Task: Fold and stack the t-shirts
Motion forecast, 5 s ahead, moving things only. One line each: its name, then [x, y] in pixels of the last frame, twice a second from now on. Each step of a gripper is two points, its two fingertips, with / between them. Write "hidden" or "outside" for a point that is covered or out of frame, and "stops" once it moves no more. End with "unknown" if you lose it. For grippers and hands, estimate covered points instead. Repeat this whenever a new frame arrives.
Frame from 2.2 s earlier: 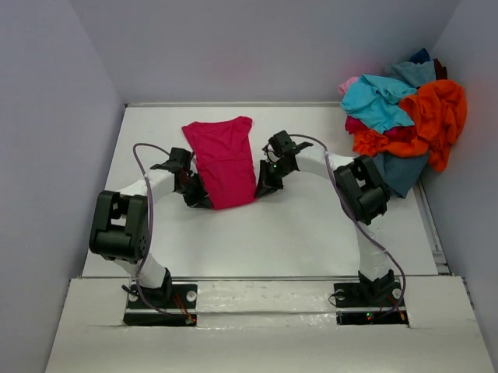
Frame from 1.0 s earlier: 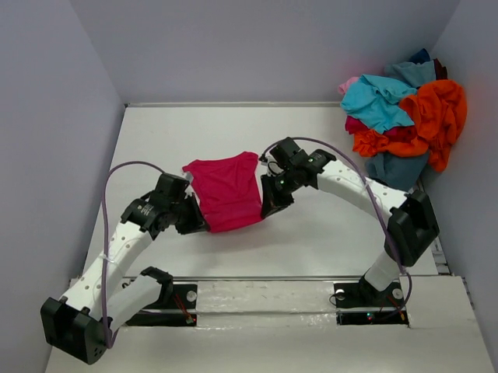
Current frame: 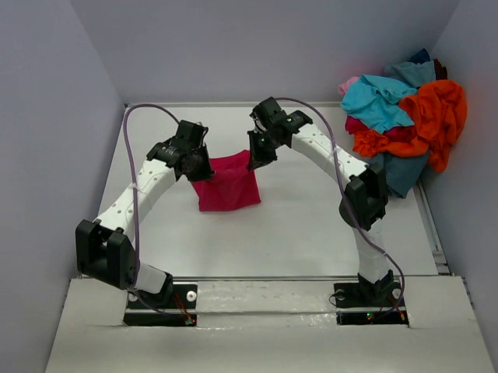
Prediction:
red t-shirt: [226, 182] [225, 177] [224, 175] [223, 161] [222, 159] [221, 158] [221, 158] [221, 158] [221, 158] [226, 171] [231, 187]
left gripper: [211, 177]/[214, 174] [205, 166]/[209, 162] [205, 160]/[209, 157] [205, 147]/[209, 144] [202, 147]/[216, 141] [193, 155]/[223, 146] [192, 161]/[228, 151] [195, 165]/[230, 156] [197, 169]/[230, 162] [203, 183]/[235, 175] [209, 197]/[240, 190]
right gripper: [247, 169]/[251, 169] [248, 155]/[251, 156] [246, 149]/[249, 150] [245, 137]/[248, 138] [240, 133]/[255, 135] [240, 148]/[262, 150] [242, 159]/[260, 163] [241, 161]/[253, 164] [240, 170]/[247, 171] [245, 184]/[251, 186] [250, 195]/[256, 197]

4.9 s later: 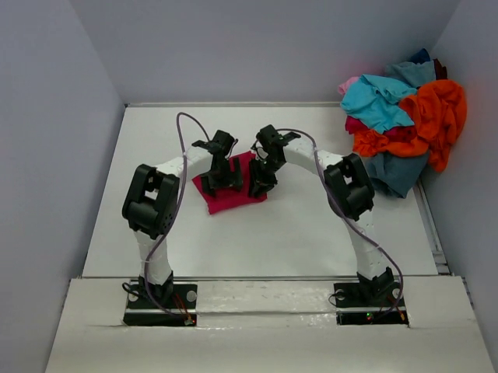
red t-shirt: [231, 184] [232, 200] [232, 200] [231, 201] [229, 202] [229, 202] [231, 204] [241, 199] stops
left gripper: [209, 196]/[240, 189] [209, 202]/[240, 197] [212, 183]/[245, 177] [212, 192]/[242, 189] [210, 194]/[239, 190] [205, 197]/[236, 194] [205, 203]/[235, 200] [212, 193]/[242, 190] [204, 193]/[233, 186] [199, 195]/[226, 186] [198, 198]/[224, 189]
right gripper: [250, 195]/[256, 197] [251, 196]/[258, 197] [252, 205]/[259, 207] [252, 216]/[260, 217] [251, 219]/[259, 221] [250, 207]/[259, 209] [251, 181]/[260, 183] [260, 172]/[269, 174] [259, 184]/[269, 187] [257, 195]/[267, 197] [253, 203]/[262, 204]

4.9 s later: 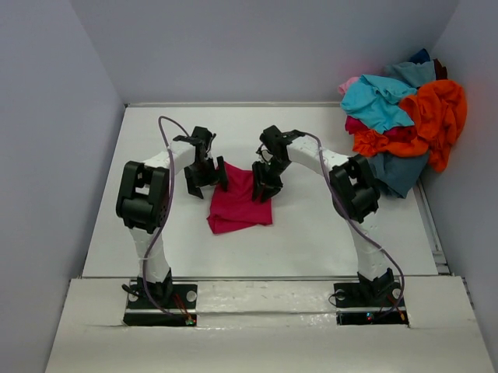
red t-shirt: [241, 199] [240, 200] [240, 200] [240, 200] [242, 201] [245, 202] [240, 194] [212, 165] [181, 147] [168, 139] [157, 134]
left gripper: [199, 198]/[226, 190] [196, 199]/[221, 188] [203, 204]/[230, 192] [206, 206]/[233, 193] [216, 206]/[244, 194] [226, 204]/[244, 201] [222, 197]/[236, 194] [201, 166]/[211, 162] [173, 148]/[183, 142] [159, 139]/[168, 132] [148, 133]/[156, 125]
right gripper: [253, 200]/[262, 201] [253, 211]/[262, 213] [253, 211]/[262, 213] [253, 211]/[262, 213] [252, 211]/[262, 213] [252, 211]/[261, 213] [254, 200]/[277, 204] [261, 190]/[286, 192] [263, 195]/[288, 196] [265, 198]/[291, 199] [268, 201]/[293, 201]

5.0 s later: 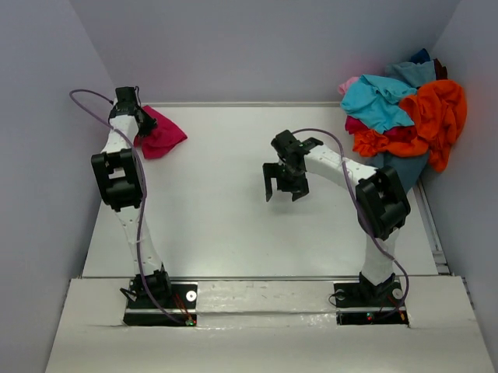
red t-shirt: [157, 134] [158, 122] [154, 127] [149, 132] [145, 135] [144, 138] stops
left gripper: [148, 133]/[156, 125] [148, 127]/[156, 118] [146, 131]/[154, 122] [141, 137]/[149, 128] [136, 143]/[146, 125] [132, 148]/[145, 117] [133, 130]/[150, 103] [137, 126]/[155, 102] [142, 139]/[162, 115] [140, 142]/[159, 116] [140, 143]/[159, 116]
right gripper: [268, 201]/[293, 201] [269, 204]/[295, 204] [272, 207]/[298, 206] [273, 208]/[299, 207] [273, 210]/[299, 209] [273, 214]/[299, 212] [269, 216]/[294, 217] [266, 215]/[290, 216] [266, 205]/[292, 206] [267, 185]/[293, 185] [268, 173]/[295, 173]

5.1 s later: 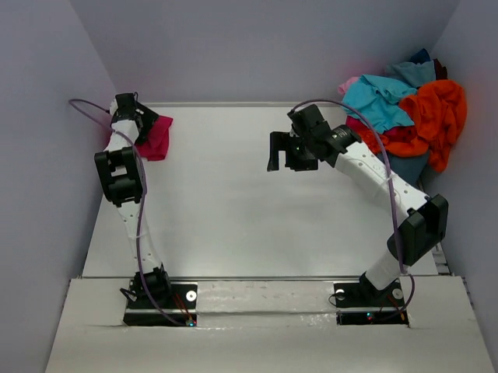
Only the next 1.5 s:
left gripper: [140, 143]/[159, 116] [141, 136]/[159, 110] [150, 123]/[170, 98] [180, 143]/[205, 126]

